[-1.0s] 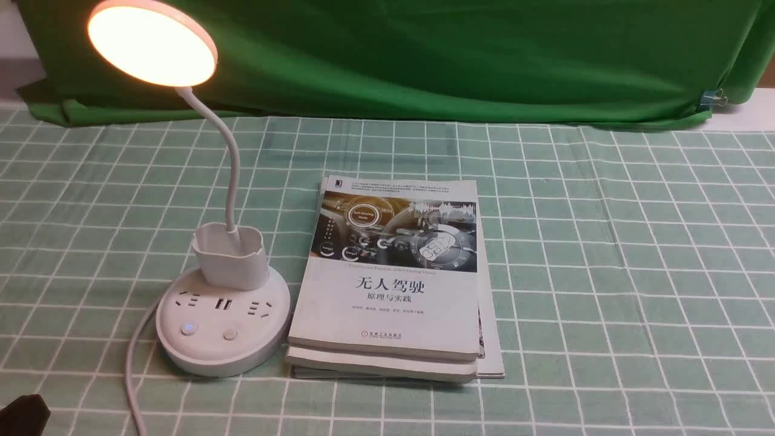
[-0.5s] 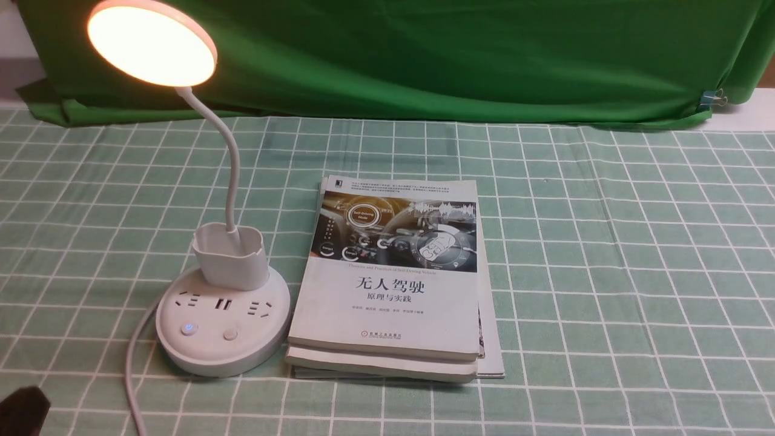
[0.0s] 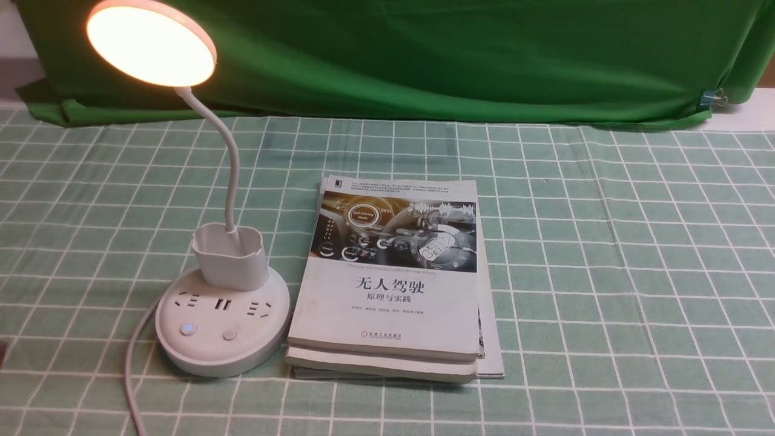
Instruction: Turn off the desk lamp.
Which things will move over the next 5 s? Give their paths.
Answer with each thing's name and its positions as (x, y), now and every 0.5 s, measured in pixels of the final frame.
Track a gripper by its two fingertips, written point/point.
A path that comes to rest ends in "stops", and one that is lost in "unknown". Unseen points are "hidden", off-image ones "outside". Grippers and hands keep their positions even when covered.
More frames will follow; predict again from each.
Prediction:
robot's left gripper: outside (68, 351)/(68, 351) (227, 386)/(227, 386) (235, 328)/(235, 328) (232, 343)/(232, 343) (234, 321)/(234, 321) (239, 339)/(239, 339) (235, 316)/(235, 316) (237, 334)/(237, 334) (177, 260)/(177, 260) (66, 334)/(66, 334)

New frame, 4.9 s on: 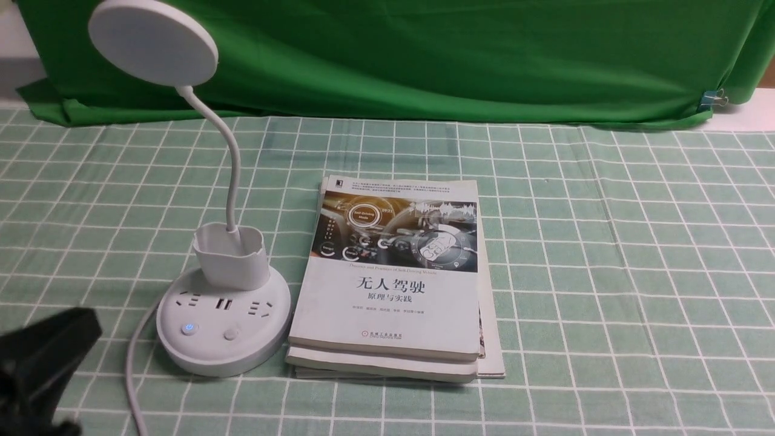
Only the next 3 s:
robot's left gripper: (75, 325)/(75, 325) (73, 359)/(73, 359) (12, 376)/(12, 376) (18, 413)/(18, 413) stops

